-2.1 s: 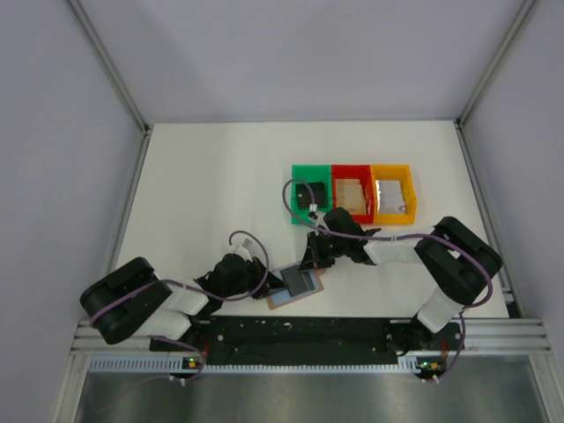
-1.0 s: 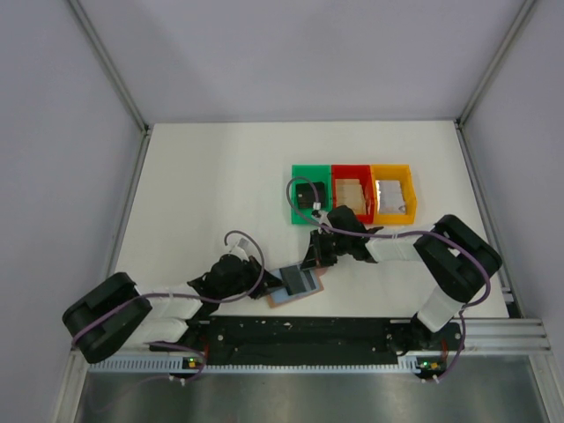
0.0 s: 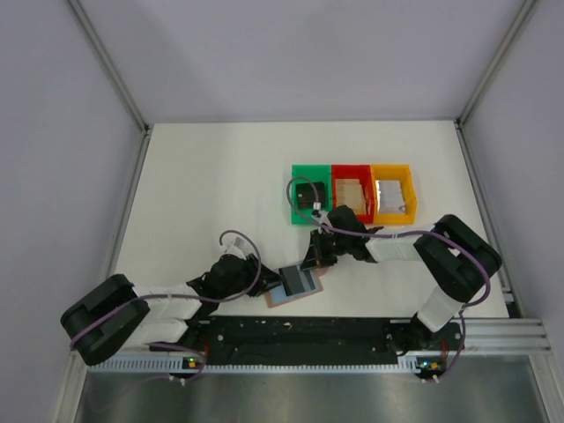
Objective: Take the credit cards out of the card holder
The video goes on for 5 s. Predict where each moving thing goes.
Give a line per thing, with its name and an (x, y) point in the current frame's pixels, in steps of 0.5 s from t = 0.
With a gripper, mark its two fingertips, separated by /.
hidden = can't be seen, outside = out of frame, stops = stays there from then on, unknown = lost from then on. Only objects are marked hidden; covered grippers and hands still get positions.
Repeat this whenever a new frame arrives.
black credit card: (292, 280) (292, 279) (293, 279) (282, 276) (275, 264) (282, 255) (293, 249) (298, 245) (300, 244) stops
robot's left gripper: (279, 281)/(283, 277) (285, 280)/(285, 280) (286, 277)/(286, 277) (269, 271)/(269, 271) (263, 262)/(263, 262) (273, 244)/(273, 244) (285, 244)/(285, 244) (286, 243)/(288, 245) (270, 239)/(280, 235) (278, 247)/(288, 232) (286, 247)/(291, 236)
robot's right gripper: (302, 268)/(302, 268) (302, 268)/(302, 268) (303, 267)/(303, 267) (305, 265)/(305, 265) (318, 260)/(321, 260) (307, 249)/(315, 243) (301, 251)/(305, 242) (300, 252)/(300, 252) (308, 248)/(308, 248) (307, 246)/(307, 246) (300, 242)/(300, 242)

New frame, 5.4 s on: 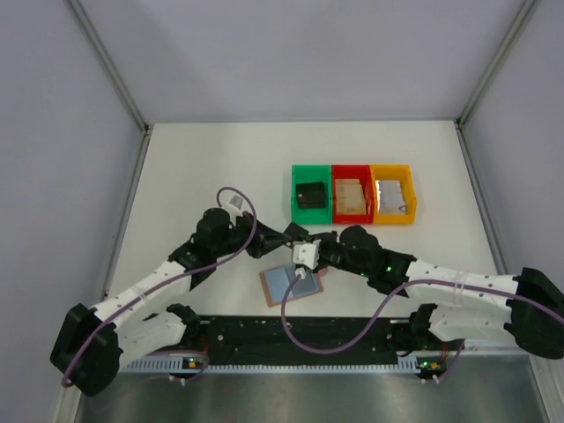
black credit card: (296, 234) (288, 233) (292, 225) (298, 215) (311, 195) stops
robot's left gripper: (290, 238)/(290, 238) (272, 236)/(272, 236) (272, 231)/(272, 231) (294, 219)/(294, 219) (309, 199)/(309, 199) (310, 200)/(310, 200) (307, 198)/(310, 203) (289, 162)/(303, 175) (273, 259)/(287, 262) (284, 277)/(291, 277) (283, 280)/(287, 280)
robot's right gripper: (299, 242)/(300, 237) (295, 247)/(307, 228) (288, 237)/(298, 229) (311, 239)/(325, 228) (325, 246)/(340, 233) (327, 249)/(343, 236) (329, 250)/(345, 236) (327, 257)/(343, 245) (310, 263)/(322, 257) (303, 265)/(312, 262) (303, 269)/(309, 267)

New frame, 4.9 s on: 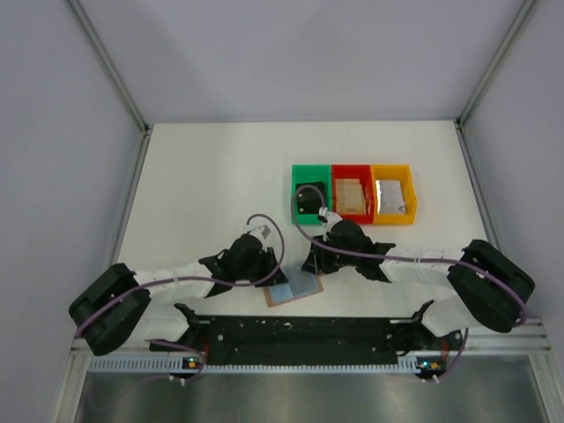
robot's left gripper: (283, 280)/(287, 280) (283, 280)/(287, 279) (284, 280)/(288, 279) (284, 280)/(288, 279) (284, 280)/(288, 279) (285, 280)/(289, 279) (266, 262)/(272, 260) (250, 260)/(257, 258) (274, 271)/(282, 267) (291, 277)/(297, 273) (291, 280)/(297, 277)
robot's right gripper: (303, 268)/(309, 266) (304, 272)/(307, 271) (300, 275)/(303, 275) (304, 271)/(309, 269) (304, 274)/(307, 273) (299, 276)/(301, 275) (278, 274)/(280, 273) (264, 284)/(270, 281) (303, 265)/(310, 263) (310, 270)/(312, 270) (309, 271)/(310, 271)

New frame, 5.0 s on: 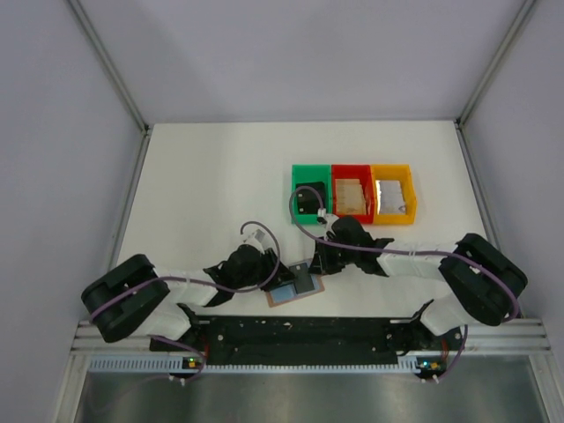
brown card holder with clear sleeves: (294, 283) (296, 283) (296, 283) (296, 282) (294, 277) (293, 275) (291, 271) (292, 269) (292, 269) (297, 265) (302, 273)
black credit card: (301, 278) (300, 279) (300, 279) (300, 278) (301, 274) (300, 271) (298, 266) (300, 264) (302, 264) (299, 262) (292, 271)
robot's left gripper: (292, 280)/(297, 277) (293, 281)/(296, 279) (293, 280)/(294, 280) (294, 279)/(294, 279) (295, 274)/(295, 274) (293, 272)/(293, 272) (291, 266)/(291, 266) (293, 266)/(293, 266) (294, 266)/(294, 266) (292, 259)/(292, 259) (285, 270)/(285, 270)

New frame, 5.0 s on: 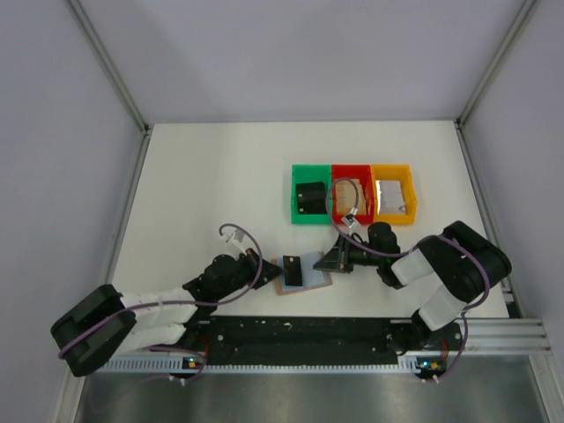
black credit card: (293, 271) (288, 276) (292, 265) (295, 255) (296, 252) (298, 238) (314, 210) (317, 196) (313, 196) stops
robot's left gripper: (285, 269)/(285, 269) (281, 275)/(281, 275) (284, 263)/(284, 263) (286, 255)/(286, 255) (283, 249)/(283, 249) (268, 247)/(275, 242) (229, 226)/(256, 225) (188, 219)/(221, 218) (167, 222)/(202, 217) stops
robot's right gripper: (313, 265)/(313, 265) (317, 262)/(323, 263) (311, 262)/(320, 262) (300, 255)/(305, 256) (298, 257)/(298, 257) (305, 250)/(305, 250) (323, 217)/(323, 217) (329, 196)/(329, 196) (318, 196)/(318, 196) (313, 204)/(313, 204) (315, 210)/(315, 210)

